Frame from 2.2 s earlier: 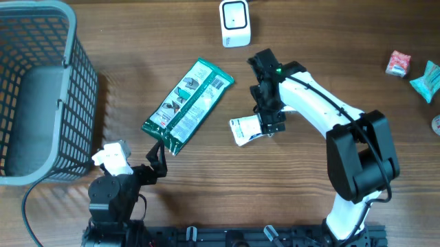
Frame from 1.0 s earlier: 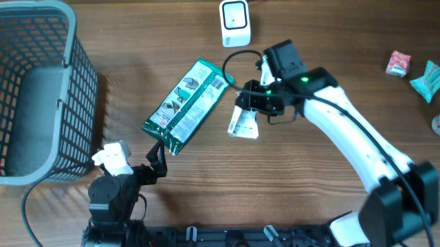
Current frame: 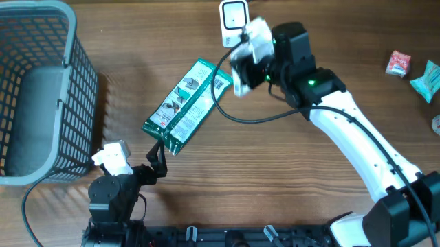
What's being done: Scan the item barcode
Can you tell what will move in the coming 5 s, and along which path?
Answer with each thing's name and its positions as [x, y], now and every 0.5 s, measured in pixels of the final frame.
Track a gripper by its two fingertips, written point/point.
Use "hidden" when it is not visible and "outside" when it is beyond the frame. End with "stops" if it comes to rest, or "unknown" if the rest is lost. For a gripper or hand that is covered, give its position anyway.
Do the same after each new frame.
small white packet: [241, 72] [242, 10] [242, 9] [264, 12] [361, 37] [371, 55] [380, 74] [384, 81] stops
large green glove package: [188, 106] [188, 106] [188, 106] [188, 106] [188, 106] [188, 106] [188, 106] [197, 117] [214, 132] [225, 137] [224, 134]
robot's right gripper: [232, 58]/[247, 48] outside [221, 8]/outside [229, 12]/outside [359, 52]/[379, 51] [338, 51]/[361, 73] [188, 72]/[215, 82] [166, 94]/[195, 95] [206, 135]/[236, 127] [209, 115]/[241, 115] [219, 121]/[243, 139]

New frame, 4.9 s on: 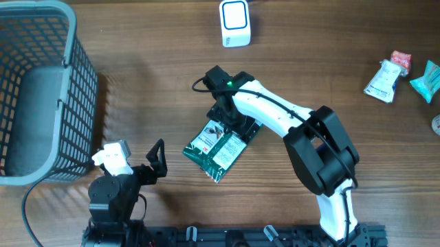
large green glove package: [225, 137] [218, 125] [211, 114] [203, 103] [220, 114] [237, 126] [239, 131] [225, 99] [222, 52] [231, 32] [239, 28]
robot's right gripper: [219, 121]/[244, 139] [214, 120]/[214, 120] [202, 107]/[203, 107] [208, 106]/[209, 105] [230, 119]/[258, 110] [216, 141]/[242, 126] [231, 136]/[232, 136] [230, 119]/[231, 119] [217, 52]/[216, 52] [233, 33]/[233, 33] [237, 41]/[237, 41]

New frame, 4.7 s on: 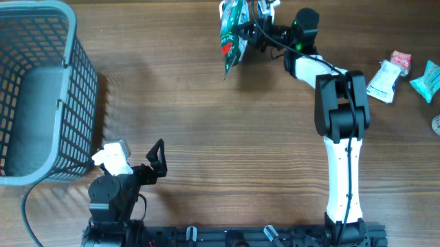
large green glove package: [234, 27] [243, 29] [252, 30] [239, 34] [240, 37] [244, 38] [247, 39] [256, 37] [247, 37] [242, 39] [242, 27]
robot's left gripper: [130, 146]/[161, 141] [130, 146]/[161, 141] [130, 146]/[161, 141] [130, 146]/[161, 141] [130, 146]/[161, 141] [130, 146]/[161, 141] [130, 146]/[161, 141] [132, 153]/[162, 148] [136, 171]/[165, 163] stops
robot's right gripper: [233, 32]/[232, 32] [253, 37]/[253, 37] [254, 36]/[254, 36] [244, 27]/[244, 27] [248, 36]/[248, 36] [239, 42]/[239, 42] [250, 48]/[250, 48] [262, 48]/[262, 49] [259, 48]/[259, 49] [246, 50]/[246, 51] [239, 27]/[239, 28]

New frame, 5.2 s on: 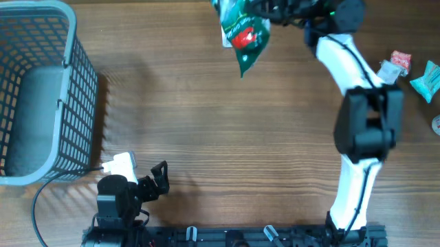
large green glove package: [242, 21] [204, 12] [361, 57] [393, 102] [390, 109] [390, 105] stops
robot's right gripper: [246, 9]/[246, 9] [199, 1]/[198, 1] [400, 29]/[401, 30] [386, 75]/[413, 98] [410, 50]/outside [405, 82]/outside [390, 79]/[439, 82] [366, 129]/[417, 123] [357, 119]/[394, 121] [336, 119]/[372, 118] [326, 124]/[362, 127]

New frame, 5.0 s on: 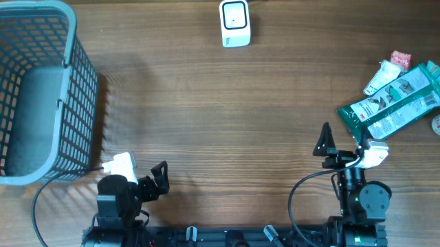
robot's left gripper: [136, 171]/[165, 164] [136, 171]/[165, 164] [134, 171]/[164, 163] [115, 139]/[147, 132] [124, 131]/[158, 131] [125, 130]/[159, 132] stops

